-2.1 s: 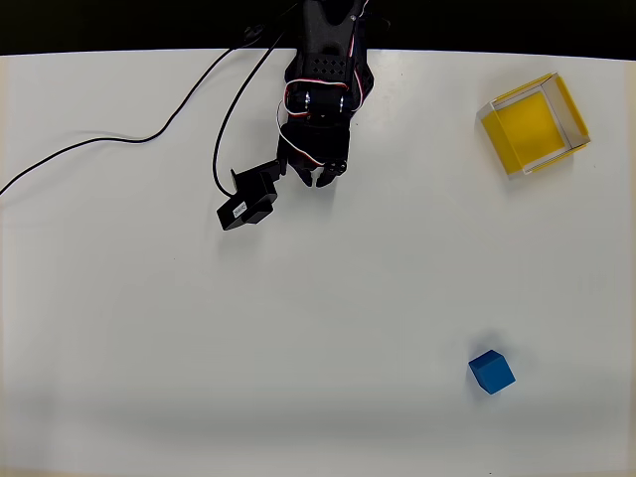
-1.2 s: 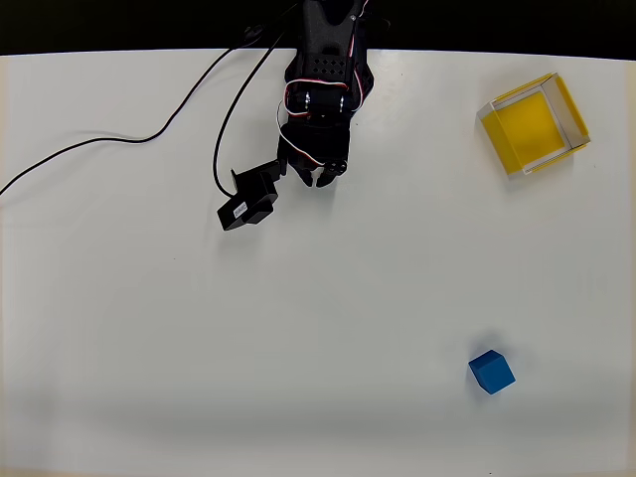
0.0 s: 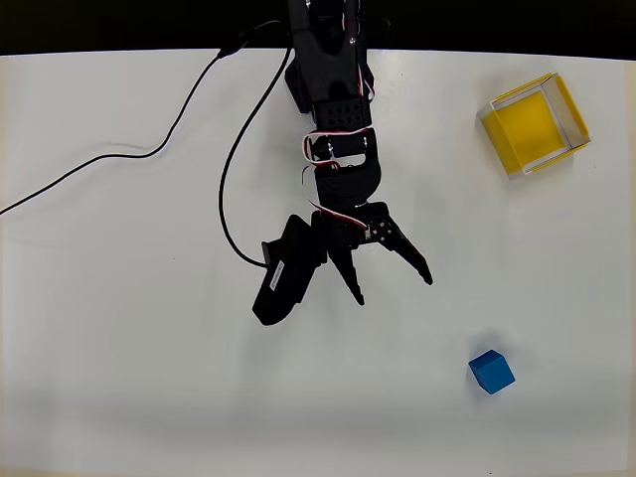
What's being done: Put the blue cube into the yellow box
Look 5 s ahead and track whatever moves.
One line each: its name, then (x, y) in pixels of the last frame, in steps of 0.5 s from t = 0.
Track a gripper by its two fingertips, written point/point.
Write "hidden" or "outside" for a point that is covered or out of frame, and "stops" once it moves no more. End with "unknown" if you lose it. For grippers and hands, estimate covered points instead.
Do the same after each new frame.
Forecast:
blue cube: (492, 372) (492, 372) (492, 372) (492, 372) (492, 372) (492, 372) (492, 372) (490, 375) (486, 381) (527, 300) (568, 219)
gripper: (363, 302)/(423, 294) (422, 376)/(486, 360) (447, 398)/(515, 376) (463, 402)/(527, 379) (464, 393)/(524, 370) (475, 390)/(522, 370) (479, 389)/(518, 370) (482, 392)/(507, 377) (477, 398)/(498, 384) (505, 377)/(527, 361) (596, 262)/(612, 237)

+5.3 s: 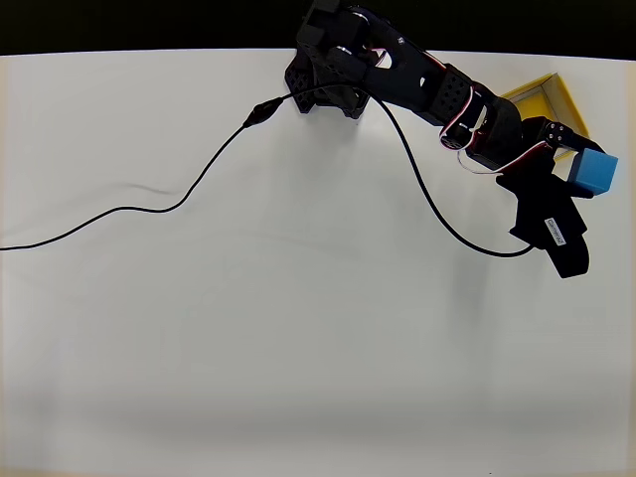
blue cube: (592, 171) (571, 131) (558, 114) (551, 117) (544, 123) (538, 127) stops
gripper: (599, 197)/(611, 169) (575, 147)/(585, 120) (565, 130)/(572, 103) (549, 130)/(556, 103) (552, 134)/(561, 98) (528, 228)/(539, 212) (398, 276)/(401, 275) (331, 231)/(331, 231) (315, 186)/(315, 186) stops

